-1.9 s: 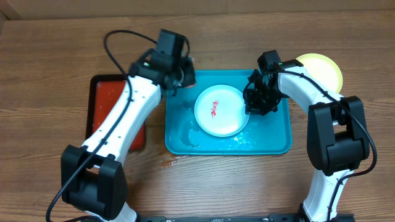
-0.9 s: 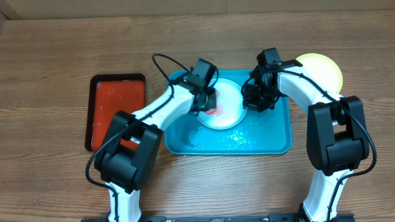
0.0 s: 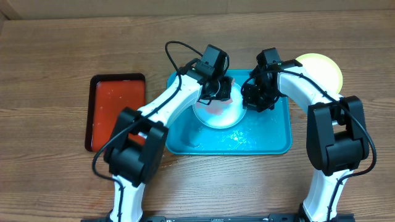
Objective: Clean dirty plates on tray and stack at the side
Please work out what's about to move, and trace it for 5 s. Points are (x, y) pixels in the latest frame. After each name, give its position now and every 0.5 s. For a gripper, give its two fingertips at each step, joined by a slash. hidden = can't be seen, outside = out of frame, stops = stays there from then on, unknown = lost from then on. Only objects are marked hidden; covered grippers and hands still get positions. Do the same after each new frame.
light blue plate: (220, 104) (220, 104) (222, 104) (220, 78) (225, 68) (226, 68) (314, 57) (314, 72) (315, 78) stops
pink and dark green sponge: (225, 92) (214, 96) hidden (126, 74) (122, 77) (122, 77) (122, 77) (122, 77) (120, 87) (117, 105) (124, 113)
robot's left gripper: (224, 93)/(224, 93) (207, 94)/(207, 94) (180, 62)/(181, 62) (122, 74)/(122, 74) (118, 78)/(118, 78) (118, 78)/(118, 78) (118, 78)/(119, 77) (118, 77)/(119, 77) (118, 82)/(119, 82) (112, 105)/(113, 105) (118, 114)/(122, 111)
robot's right gripper: (245, 108)/(245, 108) (245, 108)/(246, 108) (249, 105)/(249, 105) (246, 66)/(246, 66) (235, 56)/(235, 56) (254, 57)/(254, 57) (342, 69)/(342, 69) (346, 81)/(352, 86) (322, 66)/(339, 77) (284, 55)/(308, 63) (277, 56)/(301, 64)

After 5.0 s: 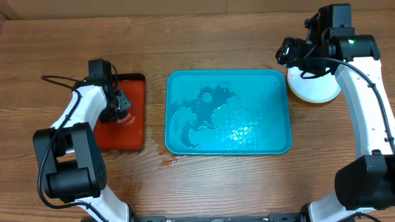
robot's left gripper: (118, 114)/(122, 111) (116, 112)/(123, 108) (116, 121)/(129, 113) (111, 114)/(133, 102) (120, 99)/(120, 99) (115, 118)/(130, 110) (111, 113)/(133, 102) (121, 98)/(121, 98) (103, 98)/(129, 87) stops
robot's right gripper: (277, 56)/(301, 64) (276, 57)/(302, 64) (276, 56)/(302, 64) (276, 56)/(302, 63) (276, 56)/(302, 64) (276, 56)/(302, 64) (276, 56)/(302, 63) (276, 56)/(302, 63) (277, 51)/(303, 58) (274, 68)/(310, 72) (283, 119)/(321, 122)

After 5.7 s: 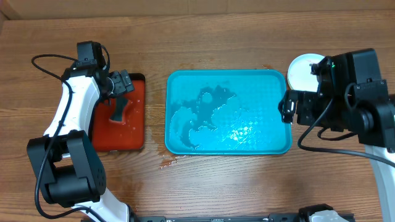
robot's left gripper: (102, 98)/(128, 86) (102, 98)/(128, 86) (102, 98)/(128, 86) (102, 98)/(128, 86) (102, 98)/(128, 86) (102, 98)/(128, 86) (102, 98)/(128, 86) (103, 98)/(130, 86) (106, 120)/(136, 113) (103, 130)/(134, 124) (102, 132)/(134, 127)
robot's right gripper: (279, 106)/(317, 109) (286, 119)/(320, 119) (284, 127)/(315, 124) stops

